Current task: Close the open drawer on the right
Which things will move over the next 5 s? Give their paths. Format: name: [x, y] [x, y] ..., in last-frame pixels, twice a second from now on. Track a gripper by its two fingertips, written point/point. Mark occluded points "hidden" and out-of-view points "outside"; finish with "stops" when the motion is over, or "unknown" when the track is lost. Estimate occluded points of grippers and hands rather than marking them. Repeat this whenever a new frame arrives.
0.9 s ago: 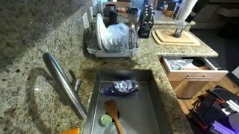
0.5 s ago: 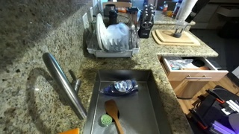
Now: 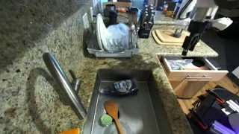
wooden drawer with metal handle: [191, 69] [191, 69] [191, 69] [191, 69] [191, 69] [189, 66] [187, 63] [184, 60] stops
gripper: [190, 50]/[184, 55] [201, 61]/[194, 66] [204, 78]/[195, 83] [199, 77]/[189, 81] [190, 74]/[180, 76] [189, 70]/[178, 71] [191, 49]/[180, 49] [190, 54]/[179, 55] [190, 62]/[179, 64] [181, 57]/[172, 57] [181, 57]/[172, 57]

